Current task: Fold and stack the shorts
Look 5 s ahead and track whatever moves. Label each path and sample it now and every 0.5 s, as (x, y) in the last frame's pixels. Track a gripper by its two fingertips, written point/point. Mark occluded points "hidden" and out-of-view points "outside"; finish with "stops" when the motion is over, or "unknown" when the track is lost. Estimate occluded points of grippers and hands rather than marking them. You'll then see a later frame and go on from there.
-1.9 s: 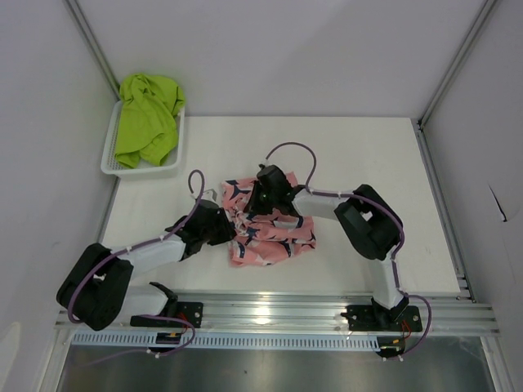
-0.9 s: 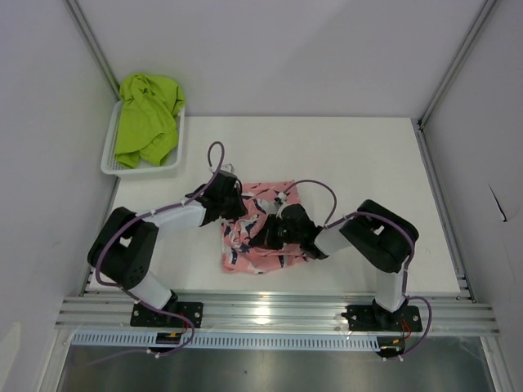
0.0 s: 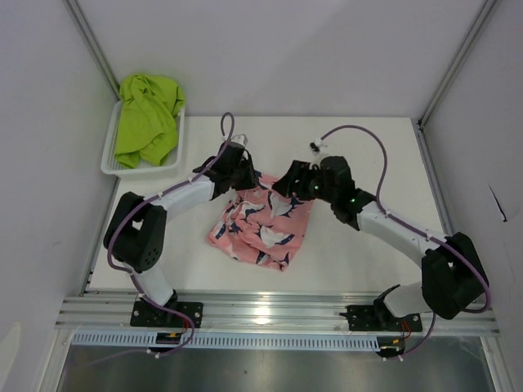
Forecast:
pink patterned shorts: (263, 221) (263, 221) (283, 212) (303, 203) (327, 194) (339, 190) (339, 190) (342, 190) (356, 192) (377, 209) (391, 247)
robot's left gripper: (253, 183)/(258, 183) (242, 186)/(253, 185) (231, 206)/(242, 205) (228, 211)/(240, 209) (228, 212)/(240, 211) (229, 213)/(241, 212) (229, 215)/(241, 214) (229, 215)/(240, 214) (229, 215)/(240, 214) (231, 216)/(242, 215) (234, 219)/(245, 220)
robot's right gripper: (273, 188)/(288, 188) (299, 192)/(318, 197) (297, 202)/(309, 207) (315, 204)/(315, 204) (387, 189)/(398, 210) (372, 181)/(391, 196) (300, 187)/(325, 185) (298, 200)/(321, 192) (320, 200)/(320, 200) (359, 232)/(359, 232) (351, 248)/(351, 248)

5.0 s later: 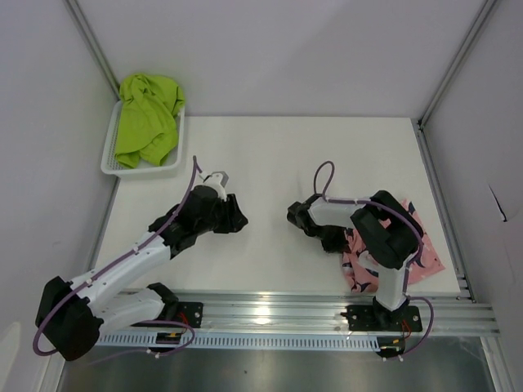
pink patterned shorts: (390, 247) (399, 242) stops
lime green shorts: (148, 118) (148, 118) (148, 118) (148, 118) (148, 118) (148, 118) (149, 120) (162, 140) (176, 161) (246, 209) (262, 194)
robot's left gripper: (235, 220)/(246, 220) (230, 219)/(243, 219) (207, 193)/(234, 188) (167, 157)/(192, 141) (144, 133)/(164, 113) (142, 133)/(161, 118) (153, 137)/(153, 137) (134, 102)/(134, 102) (120, 72)/(120, 72) (237, 131)/(237, 131) (247, 141)/(247, 141)
robot's right gripper: (350, 250)/(350, 250) (358, 237)/(369, 235) (329, 194)/(359, 195) (321, 202)/(349, 203) (311, 206)/(338, 206) (311, 204)/(338, 205) (311, 204)/(338, 204) (311, 204)/(338, 204) (312, 204)/(340, 204) (315, 202)/(342, 203) (307, 207)/(332, 203)

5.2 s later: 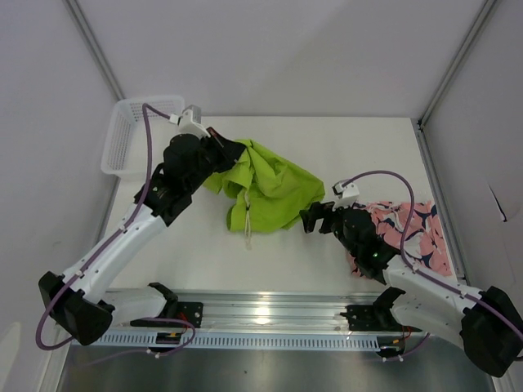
lime green shorts: (265, 187) (254, 198) (247, 204) (244, 205) (244, 205) (244, 205) (247, 213) (243, 218) (235, 209) (238, 189) (239, 185)
robot's left gripper: (244, 145)/(244, 145) (237, 152)/(237, 152) (209, 172)/(224, 164) (239, 196)/(260, 197) (259, 242)/(277, 249) (264, 249)/(264, 249) (271, 234)/(271, 234) (242, 230)/(242, 230) (240, 221)/(240, 221) (221, 179)/(221, 179) (190, 162)/(190, 162)
robot's right gripper: (301, 211)/(326, 205) (297, 212)/(320, 206) (295, 214)/(318, 208) (304, 208)/(326, 207) (311, 208)/(325, 210) (311, 207)/(326, 208) (312, 207)/(324, 208) (305, 210)/(320, 211) (294, 211)/(309, 211) (300, 190)/(300, 190) (266, 270)/(277, 256)

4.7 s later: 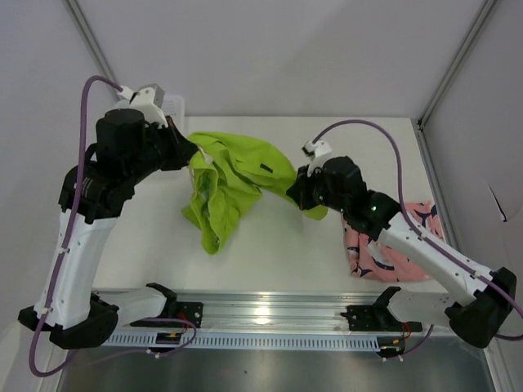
lime green shorts: (240, 180) (238, 190) (235, 201) (232, 212) (250, 211) (268, 209) (274, 209) stops
robot's left gripper: (195, 147)/(195, 147) (185, 167)/(185, 167) (184, 172)/(184, 172) (183, 172)/(183, 172) (186, 175)/(186, 175) (209, 190)/(209, 190) (210, 203)/(212, 203) (195, 188)/(215, 186) (204, 222)/(220, 217) (210, 221)/(225, 215) (217, 211)/(227, 206)
robot's right gripper: (288, 191)/(288, 191) (275, 268)/(288, 255) (270, 275)/(282, 270) (252, 267)/(262, 264) (265, 249)/(265, 249) (353, 196)/(353, 196) (359, 200)/(359, 200) (361, 192)/(361, 192) stops

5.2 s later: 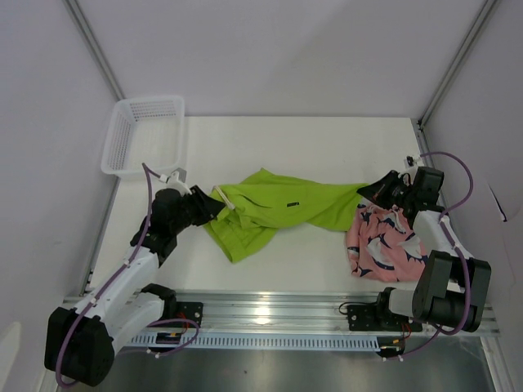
lime green shorts: (275, 210) (275, 209) (272, 199) (267, 183) (261, 183) (252, 186) (243, 198) (236, 207) stops
robot's left gripper: (218, 206)/(224, 204) (223, 200)/(228, 198) (218, 188)/(218, 188) (201, 171)/(201, 171) (191, 154)/(191, 154) (183, 160)/(183, 160) (184, 184)/(184, 184) stops
robot's right gripper: (359, 191)/(359, 191) (359, 190)/(359, 190) (359, 189)/(359, 189) (358, 155)/(358, 155) (364, 145)/(364, 145) (340, 167)/(340, 167) (317, 210)/(317, 210) (308, 206)/(311, 209) (313, 196)/(313, 196) (309, 191)/(311, 197) (310, 202)/(312, 205)

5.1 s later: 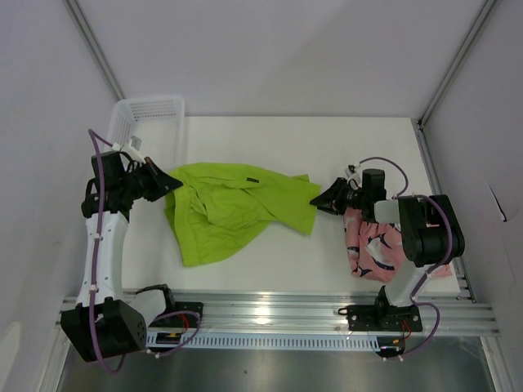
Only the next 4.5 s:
lime green shorts: (235, 207) (241, 202) (248, 198) (253, 187) (262, 181) (271, 177) (270, 231) (254, 187) (257, 220) (260, 239)
robot's left gripper: (181, 183)/(181, 183) (181, 184)/(181, 184) (183, 185)/(183, 185) (186, 166)/(186, 166) (179, 148)/(179, 148) (173, 151)/(173, 151) (173, 187)/(173, 187) (158, 112)/(158, 112) (139, 158)/(139, 158) (128, 175)/(128, 175)
robot's right gripper: (310, 202)/(312, 204) (308, 200)/(310, 202) (312, 198)/(312, 198) (347, 161)/(347, 161) (395, 137)/(395, 137) (406, 137)/(406, 137) (410, 152)/(410, 152) (378, 122)/(378, 122) (411, 122)/(411, 122) (455, 136)/(455, 136)

